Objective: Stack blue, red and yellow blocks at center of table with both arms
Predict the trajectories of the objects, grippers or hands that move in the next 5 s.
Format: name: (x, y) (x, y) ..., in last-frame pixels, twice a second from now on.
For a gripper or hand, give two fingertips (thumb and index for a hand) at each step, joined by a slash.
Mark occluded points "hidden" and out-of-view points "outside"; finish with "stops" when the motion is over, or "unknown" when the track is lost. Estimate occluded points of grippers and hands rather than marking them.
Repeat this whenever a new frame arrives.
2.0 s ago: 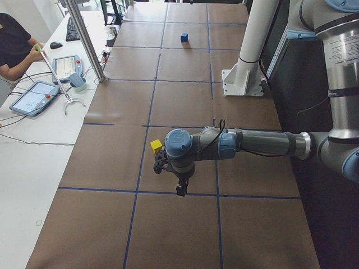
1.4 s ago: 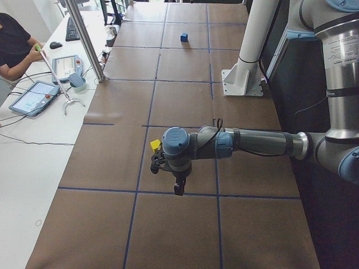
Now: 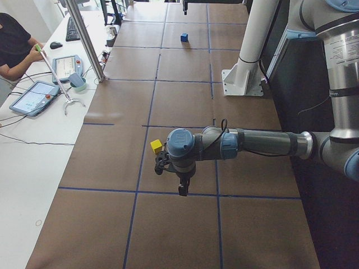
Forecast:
blue block: (184, 38) (184, 38) (184, 38) (184, 38) (184, 38) (184, 41) (183, 48) (183, 61) (182, 72) (183, 75) (183, 78)
robot's left gripper: (186, 192)/(190, 172) (186, 191)/(190, 171) (186, 191)/(190, 171) (186, 191)/(190, 171) (185, 187)/(189, 167) (185, 186)/(189, 166) (184, 185)/(188, 165) (184, 185)/(188, 165) (182, 184)/(187, 164) stops
robot's right gripper: (186, 15)/(184, 12) (182, 30)/(183, 26) (182, 36)/(184, 31) (183, 39)/(186, 33) (184, 40)/(186, 34) (183, 39)/(185, 36) (183, 50)/(185, 47) (183, 66)/(185, 63) (182, 76)/(183, 72) (181, 79)/(183, 75) (183, 82)/(184, 77)

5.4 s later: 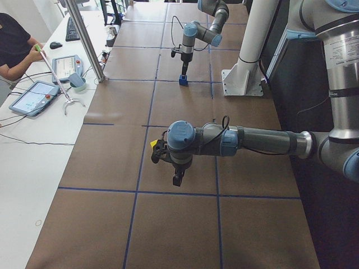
red block: hidden hidden hidden (182, 147) (182, 147) (182, 147) (179, 134) (176, 119) (180, 92) (182, 78) (181, 77)
hand on the right: (43, 46)/(45, 53) (43, 46)/(45, 53) (43, 46)/(45, 53) (43, 46)/(45, 53) (43, 46)/(45, 53) (43, 46)/(45, 53) (42, 46)/(45, 52) (42, 45)/(44, 52) (42, 46)/(45, 52) (36, 41)/(37, 46) (24, 31)/(22, 34)
robot's left gripper: (180, 182)/(185, 162) (177, 173)/(181, 155) (173, 162)/(180, 147) (173, 152)/(182, 140) (175, 150)/(185, 139) (178, 152)/(188, 142) (181, 151)/(187, 144) (176, 122)/(180, 115) (178, 91)/(180, 85) (181, 78)/(183, 73) (180, 77)/(182, 72)
robot's right gripper: (183, 80)/(185, 73) (183, 65)/(184, 60) (181, 43)/(184, 40) (183, 36)/(186, 33) (183, 35)/(186, 33) (183, 35)/(186, 32) (183, 35)/(186, 32) (182, 34)/(185, 31) (181, 32)/(184, 29) stops

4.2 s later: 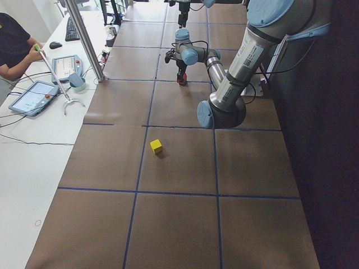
hand on the right: (42, 46)/(45, 53) (30, 36)/(30, 40) (18, 26)/(15, 28) (6, 16)/(1, 15) (5, 15)/(0, 14) (5, 15)/(0, 13) (16, 31)/(10, 33) (27, 38)/(24, 42) (38, 43)/(38, 49) (43, 46)/(45, 53) (43, 46)/(45, 53)
robot's left gripper: (181, 84)/(183, 78) (180, 76)/(182, 71) (180, 78)/(182, 73) (181, 78)/(182, 73) (182, 77)/(183, 73) (183, 78)/(184, 73) (183, 78)/(184, 73) (182, 77)/(185, 69) (183, 72)/(186, 63) (174, 86)/(179, 76) (164, 119)/(168, 107)

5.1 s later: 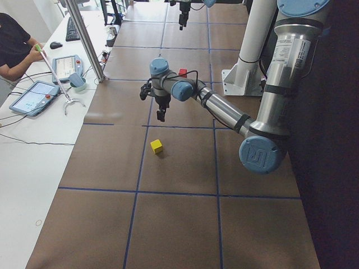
yellow block: (156, 146) (156, 146) (156, 146) (156, 146) (158, 140) (162, 115) (167, 90) (172, 71) (178, 68) (181, 66) (181, 67)
robot's left gripper: (163, 126)/(167, 113) (162, 146)/(160, 132) (160, 150)/(154, 138) (162, 152)/(156, 139) (161, 148)/(158, 141) (153, 128)/(152, 120) (163, 96)/(164, 89) (174, 76)/(176, 70) (180, 71)/(182, 66) (186, 71)/(187, 66) (185, 72)/(187, 67)

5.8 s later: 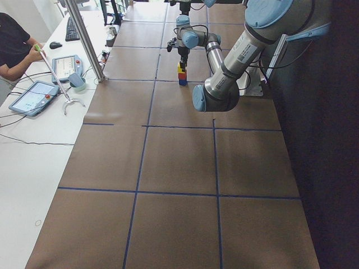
robot's left gripper: (184, 72)/(186, 67) (184, 72)/(186, 67) (184, 71)/(187, 63) (184, 70)/(187, 61) (181, 84)/(186, 74) (171, 114)/(179, 103) (157, 155)/(168, 140) (158, 183)/(167, 165) (168, 192)/(174, 172) (171, 190)/(175, 170) (171, 189)/(175, 169)
robot's right gripper: (181, 31)/(185, 28) (181, 31)/(185, 28) (181, 31)/(184, 28) (180, 30)/(184, 27) (180, 21)/(182, 18) (183, 13)/(183, 8) (188, 7)/(186, 4) (190, 6)/(188, 3) (190, 7)/(187, 3) (187, 8)/(184, 4) (186, 9)/(183, 5)

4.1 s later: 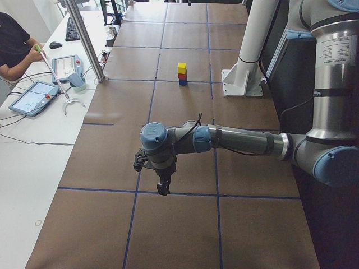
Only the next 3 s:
robot's left gripper: (169, 192)/(175, 173) (171, 190)/(175, 170) (171, 189)/(175, 168) (171, 188)/(175, 168) (171, 188)/(175, 168) (169, 187)/(174, 167) (167, 186)/(170, 166)

